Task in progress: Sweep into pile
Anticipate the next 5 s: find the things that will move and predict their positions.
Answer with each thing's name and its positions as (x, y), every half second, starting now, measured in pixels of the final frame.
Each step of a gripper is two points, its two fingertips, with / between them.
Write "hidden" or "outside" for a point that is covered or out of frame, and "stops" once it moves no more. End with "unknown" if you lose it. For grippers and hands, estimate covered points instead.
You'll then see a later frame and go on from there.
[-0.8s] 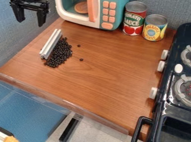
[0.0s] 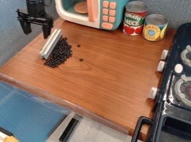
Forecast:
silver aluminum bar: (51, 44) (51, 44) (51, 44) (47, 43) (42, 43) (37, 42) (31, 40) (27, 40) (30, 44) (32, 45) (34, 45)
black robot gripper: (28, 34)/(46, 39) (34, 37)/(53, 42) (41, 40)/(59, 44) (39, 39)/(54, 42) (37, 39)/(49, 41) (34, 37)/(43, 39) (28, 34)/(37, 37) (25, 33)/(32, 38) (28, 39)/(35, 44) (29, 41)/(37, 46) (30, 42)/(39, 47)

